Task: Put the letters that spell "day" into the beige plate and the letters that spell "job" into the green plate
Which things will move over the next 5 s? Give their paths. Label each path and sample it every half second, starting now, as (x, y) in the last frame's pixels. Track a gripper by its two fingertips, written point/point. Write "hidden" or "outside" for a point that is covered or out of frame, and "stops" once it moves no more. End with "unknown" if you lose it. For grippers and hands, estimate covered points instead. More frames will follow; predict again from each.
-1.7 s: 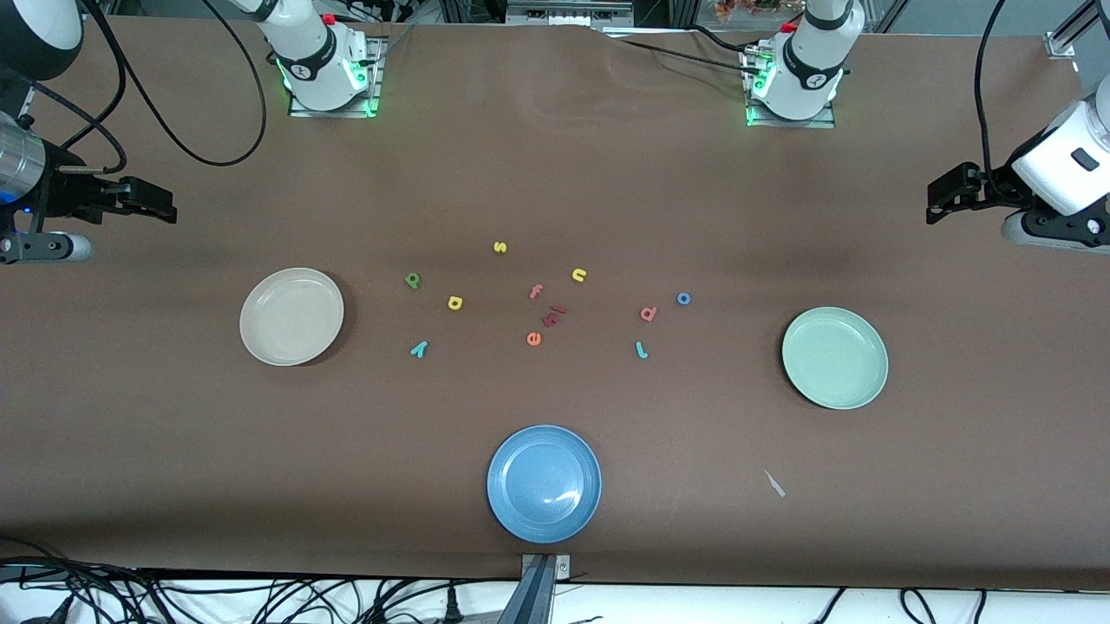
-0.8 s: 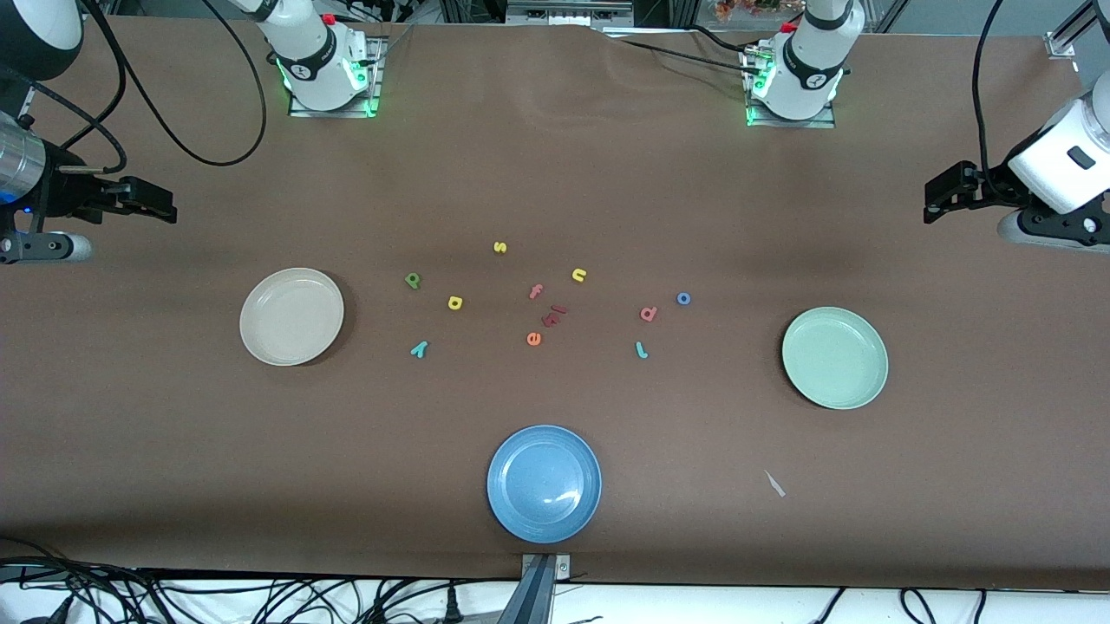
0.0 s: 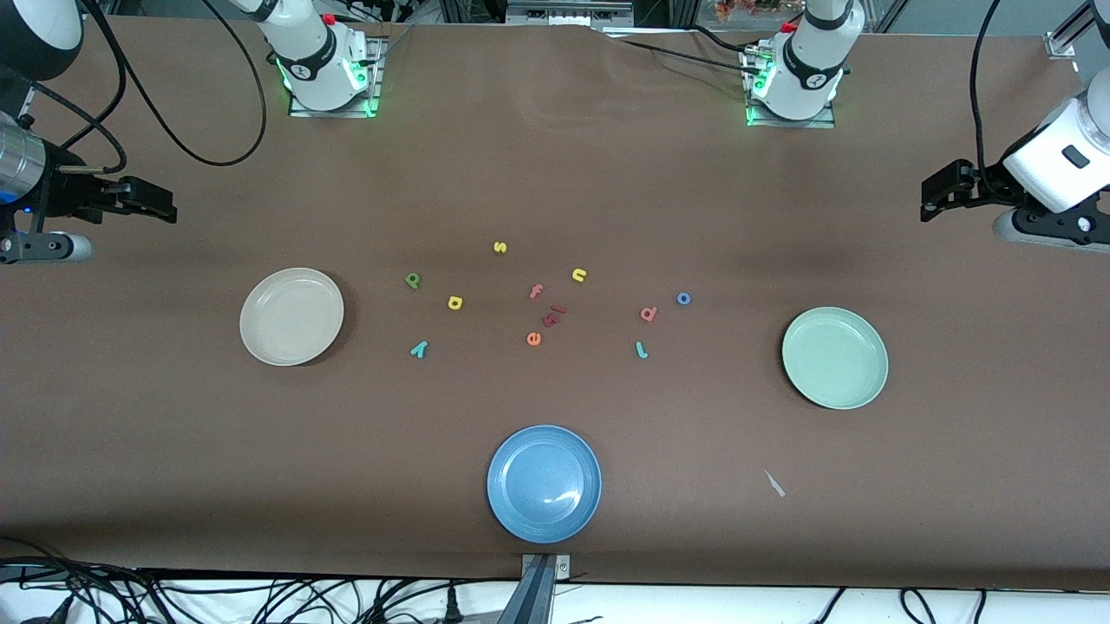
robot's left gripper: (925, 215)/(997, 224) (924, 215)/(996, 225) (915, 224)/(985, 235) (912, 223)/(982, 234) (910, 222)/(980, 233) (910, 222)/(980, 233) (905, 221)/(975, 233) (821, 228)/(883, 248) (718, 301)/(767, 324) (644, 311)/(686, 332) (628, 309)/(653, 321)
robot's right gripper: (104, 217)/(172, 216) (104, 217)/(172, 216) (104, 217)/(172, 216) (105, 217)/(173, 216) (130, 220)/(197, 216) (237, 243)/(298, 230) (316, 294)/(368, 278) (362, 304)/(408, 290) (382, 289)/(424, 273) (390, 294)/(428, 273) (396, 293)/(424, 277)

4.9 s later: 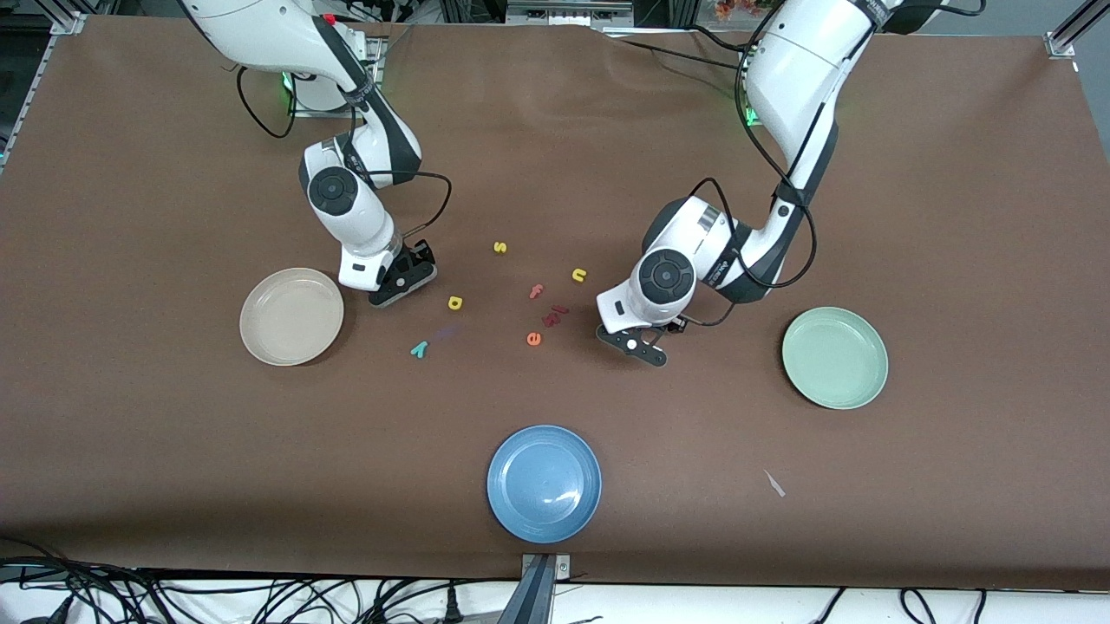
robot's left gripper: (627, 308)/(655, 322) (630, 309)/(654, 320) (637, 312)/(649, 318) (690, 326)/(703, 332) (780, 350)/(793, 357) (793, 352)/(806, 358) (790, 350)/(819, 365) (748, 338)/(792, 359) (681, 318)/(720, 326) (674, 306)/(697, 310) (668, 298)/(692, 301)
robot's right gripper: (395, 294)/(424, 277) (401, 292)/(419, 281) (406, 289)/(417, 283) (376, 299)/(389, 293) (322, 309)/(336, 305) (290, 318)/(315, 311) (306, 318)/(353, 308) (384, 299)/(429, 300) (427, 299)/(471, 305) (433, 299)/(474, 304) (443, 299)/(472, 302)

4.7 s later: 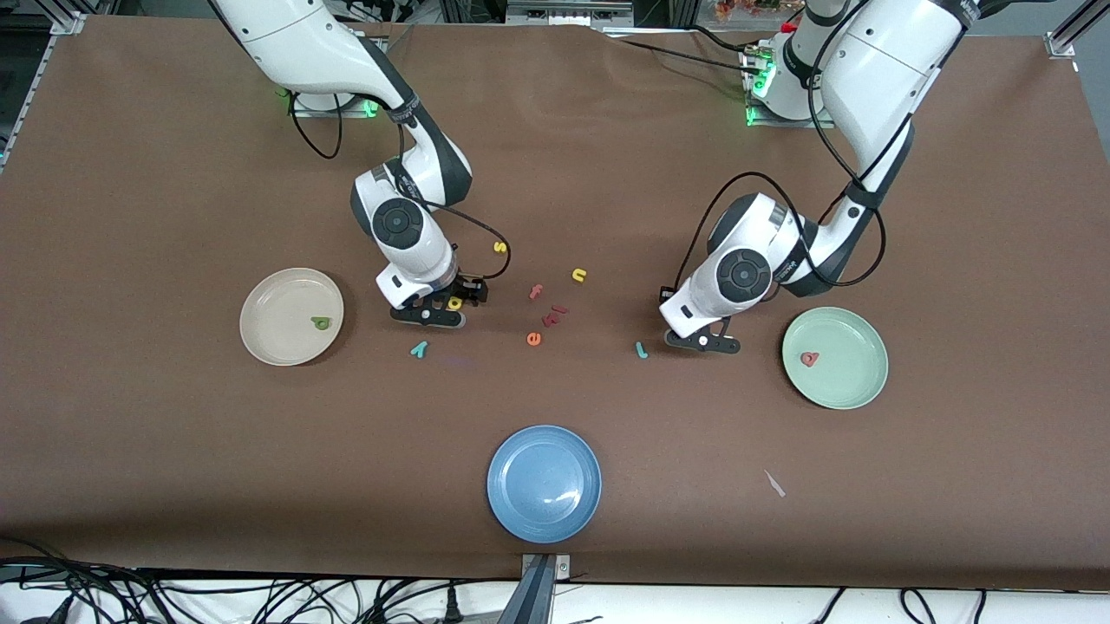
yellow letter a: (454, 302) (454, 302) (447, 308) (399, 316) (330, 318) (305, 318) stops
robot's left gripper: (672, 303)/(696, 306) (666, 296)/(690, 299) (672, 296)/(685, 297) (706, 304)/(719, 306) (806, 330)/(819, 335) (828, 342)/(841, 347) (810, 339)/(847, 356) (763, 334)/(811, 355) (660, 324)/(708, 328) (652, 330)/(699, 330) (634, 334)/(667, 332)
robot's right gripper: (438, 299)/(474, 303) (449, 301)/(467, 303) (450, 305)/(463, 307) (393, 314)/(408, 315) (317, 316)/(331, 314) (289, 320)/(313, 314) (315, 317)/(363, 315) (382, 312)/(425, 322) (396, 329)/(437, 343) (402, 332)/(437, 345) (417, 339)/(425, 342)

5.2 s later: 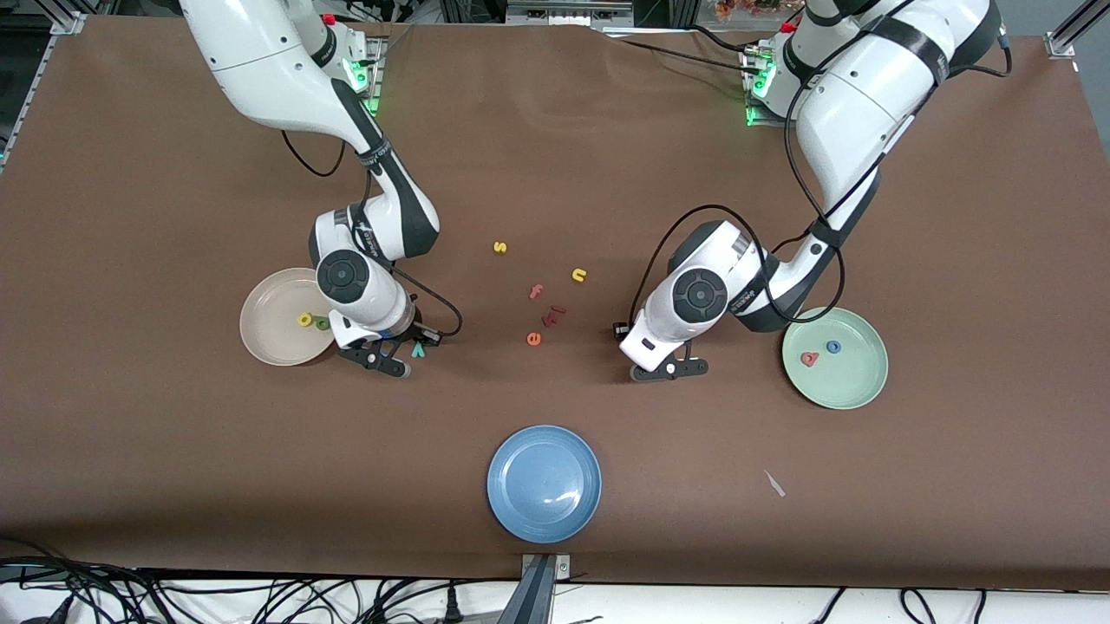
teal letter y: (418, 350) (375, 339) (332, 327) (307, 321) hidden hidden hidden (310, 333) stops
robot's left gripper: (625, 335)/(653, 332) (628, 340)/(651, 337) (630, 341)/(651, 338) (632, 349)/(646, 347) (647, 355)/(654, 355) (706, 361)/(713, 361) (802, 357)/(809, 358) (821, 346)/(828, 347) (838, 366)/(845, 368) (824, 370)/(861, 379) (828, 355)/(885, 371)
robot's right gripper: (420, 340)/(423, 341) (402, 338)/(406, 339) (332, 319)/(336, 319) (288, 312)/(304, 310) (275, 309)/(325, 303) (305, 289)/(358, 287) (302, 262)/(359, 258) (261, 240)/(324, 237) (177, 224)/(242, 226) (109, 195)/(173, 197) (108, 186)/(175, 184)

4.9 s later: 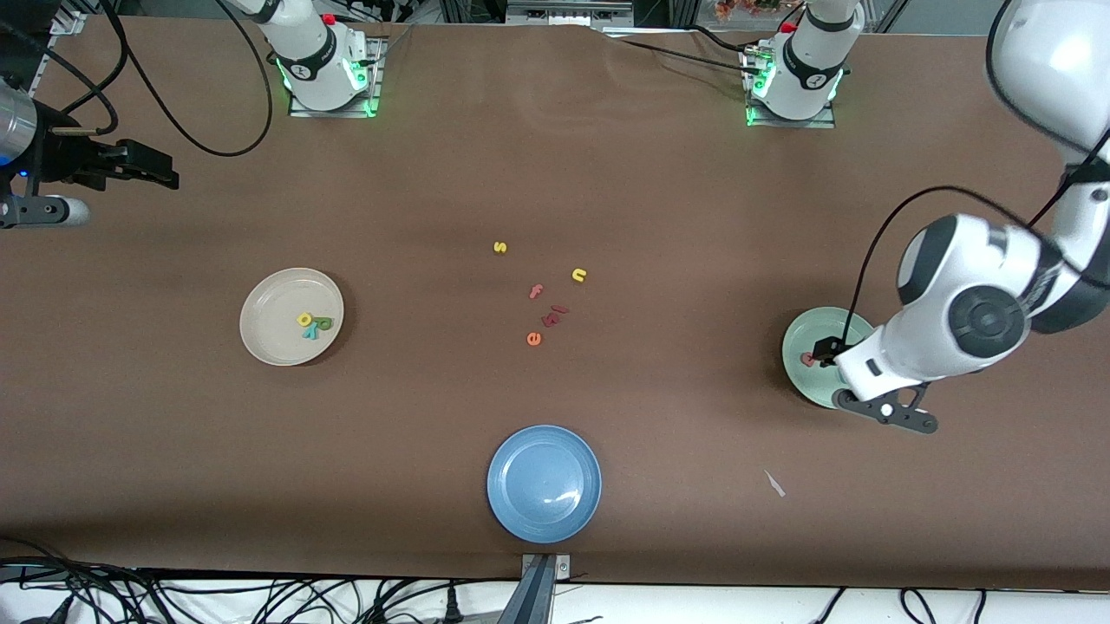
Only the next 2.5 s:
robot's left gripper: (824, 360)/(879, 376) (877, 334)/(941, 347) (896, 293)/(965, 303) (890, 256)/(956, 264) (899, 250)/(965, 257) (898, 250)/(964, 257)
robot's right gripper: (108, 184)/(174, 183) (87, 205)/(159, 199) (85, 214)/(158, 208) (91, 215)/(162, 210) (96, 223)/(167, 218) (96, 223)/(167, 218)

